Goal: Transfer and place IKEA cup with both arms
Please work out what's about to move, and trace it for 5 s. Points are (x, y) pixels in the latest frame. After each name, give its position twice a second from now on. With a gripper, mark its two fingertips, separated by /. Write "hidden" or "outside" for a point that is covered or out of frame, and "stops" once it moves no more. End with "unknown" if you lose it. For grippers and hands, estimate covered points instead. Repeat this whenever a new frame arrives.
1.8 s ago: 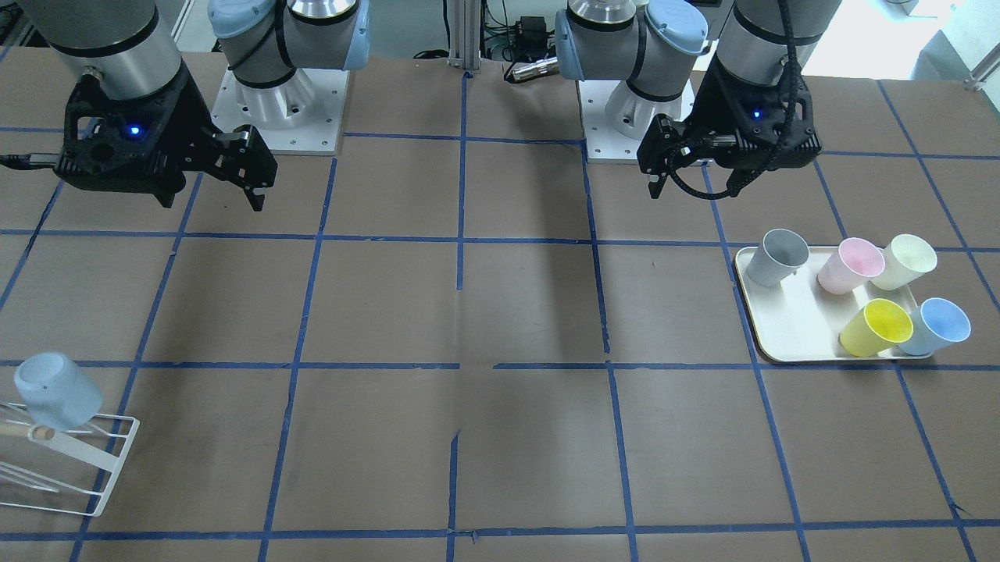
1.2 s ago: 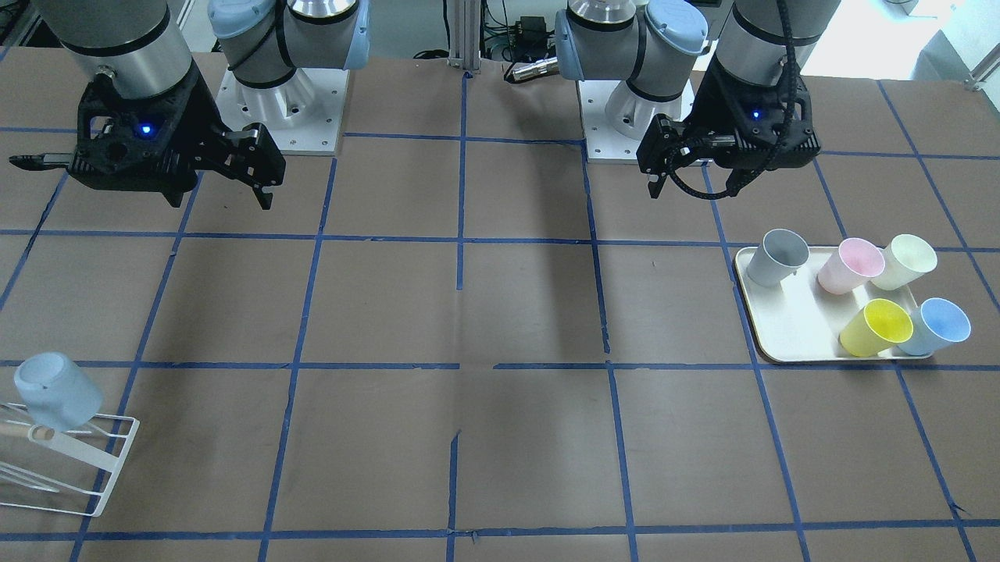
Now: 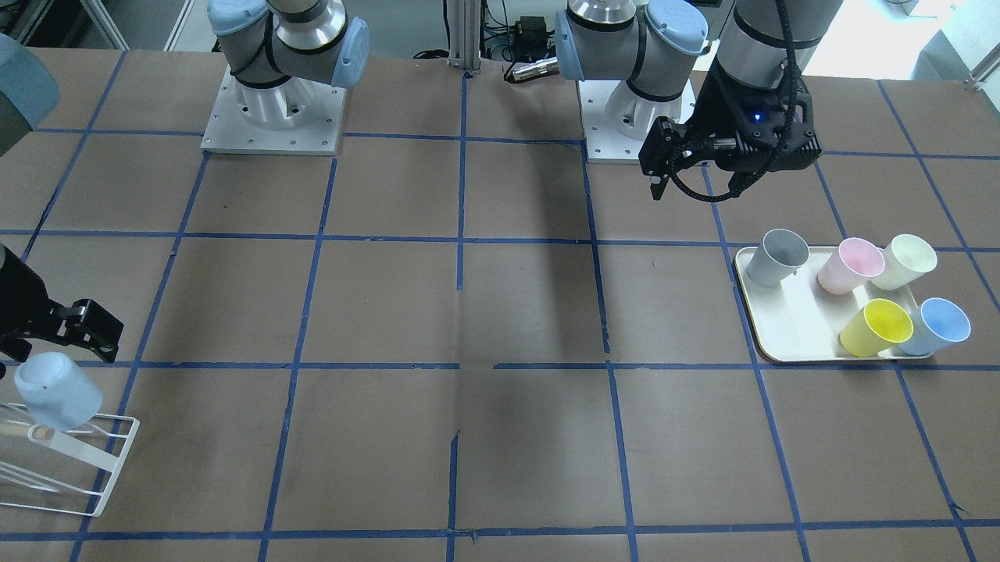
light blue plastic cup: (58, 390) (58, 392) (58, 393) (60, 395) (65, 397) (88, 370) (123, 324) (157, 277) (214, 229) (288, 178) (344, 131)
robot's left gripper: (728, 193)/(657, 195) (728, 195)/(657, 196) (727, 197)/(657, 198) (727, 196)/(657, 198) (725, 197)/(654, 198) (716, 183)/(646, 184) (713, 187)/(644, 186) (701, 189)/(633, 184) (684, 189)/(619, 176) (649, 179)/(594, 153) (608, 152)/(577, 112)
robot's right gripper: (110, 352)/(30, 351) (78, 373)/(0, 372) (84, 374)/(9, 372) (91, 377)/(18, 375) (88, 378)/(23, 376) (76, 376)/(23, 375) (56, 326)/outside (129, 255)/(80, 259) (233, 205)/(199, 217) (303, 162)/(284, 177) (328, 112)/(325, 126)

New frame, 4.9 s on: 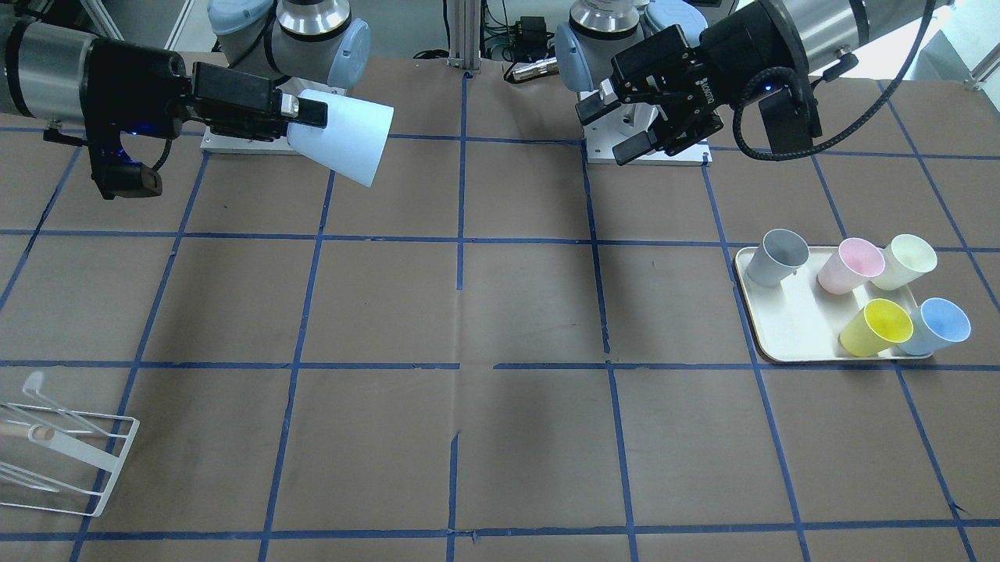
light blue plastic cup: (341, 136) (378, 93) (414, 49) (426, 39) (444, 34) (452, 32) stops
robot's left gripper: (613, 157)/(579, 118) (564, 111)/(561, 56) (517, 64)/outside (495, 25)/outside (494, 9)/outside (487, 22)/outside outside outside outside stops
robot's right gripper: (327, 116)/(322, 130) (346, 62)/(352, 75) (391, 12)/(396, 37) (402, 6)/(408, 34) (429, 1)/(429, 29) outside/(438, 26) stops

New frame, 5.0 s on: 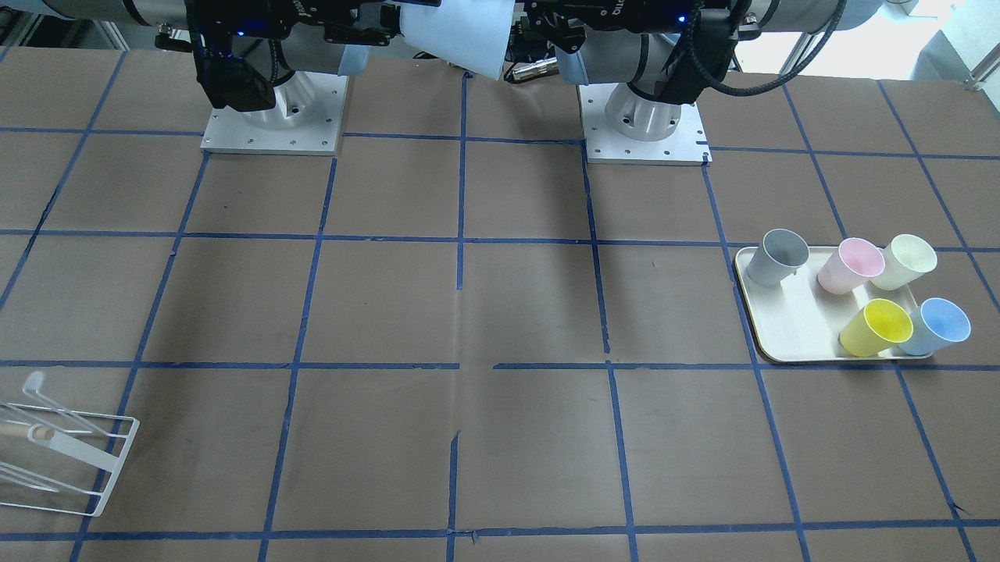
light blue plastic cup: (459, 30) (463, 29) (467, 32) (492, 80) (552, 129) (613, 176) (679, 192) (744, 210) (799, 237) (854, 265) (846, 294)
robot's left gripper: outside outside outside (497, 46)/(496, 43) (531, 115)/(530, 113) (602, 162)/(600, 162) (679, 190)/(677, 189) (740, 201)/(738, 200) (804, 215)/(802, 215) (834, 257)/(832, 257) (827, 309)/(825, 309)
robot's right gripper: outside/(437, 24) outside/(433, 31) (401, 39)/(395, 72) (360, 87)/(341, 110) (326, 174)/(279, 178) (300, 250)/(234, 246) (295, 270)/(218, 266) (290, 269)/(211, 265) (268, 261)/(183, 254) (266, 254)/(180, 248) (266, 242)/(179, 240)

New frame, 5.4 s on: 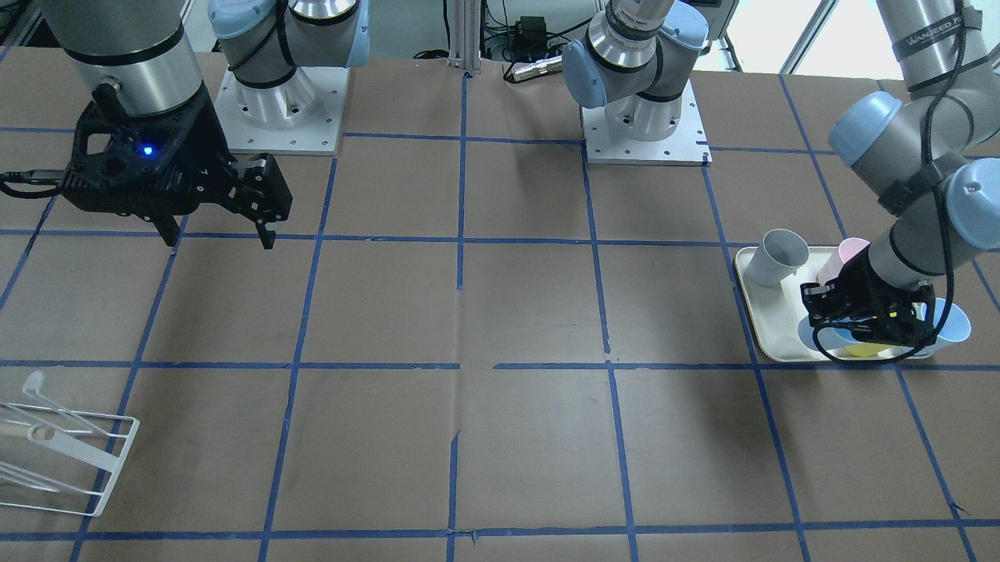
light blue plastic cup: (833, 325) (824, 321) (816, 318) (808, 315) (803, 312) stops
robot's left gripper: (815, 322)/(812, 322) (809, 321)/(806, 321) (800, 318)/(798, 318) (792, 315)/(790, 315) (790, 313)/(786, 313) (810, 305)/(771, 301) (859, 264)/(801, 261) (825, 226)/(757, 226) (760, 191)/(687, 188) (705, 182)/(633, 176) (705, 180)/(633, 175)

